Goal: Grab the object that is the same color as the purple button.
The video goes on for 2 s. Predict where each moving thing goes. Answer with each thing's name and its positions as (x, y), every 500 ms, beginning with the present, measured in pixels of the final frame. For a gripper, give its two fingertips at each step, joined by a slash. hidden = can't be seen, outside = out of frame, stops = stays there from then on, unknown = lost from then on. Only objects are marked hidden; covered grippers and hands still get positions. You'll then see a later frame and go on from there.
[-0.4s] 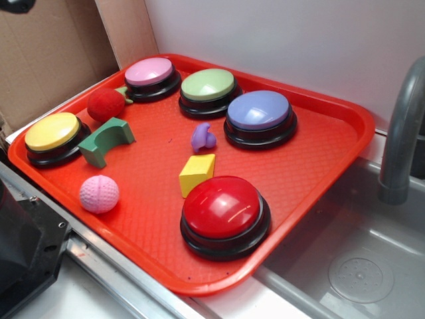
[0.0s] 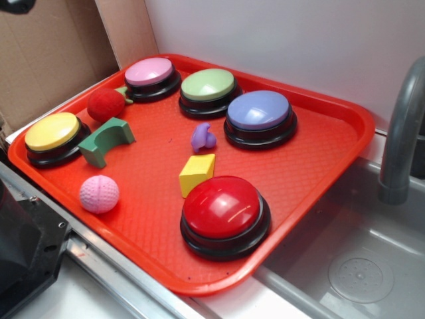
robot's right gripper: outside/(15, 16) (55, 33)/(96, 44) (155, 92)/(197, 108) (187, 128)/(226, 147) (200, 133)/(228, 144)

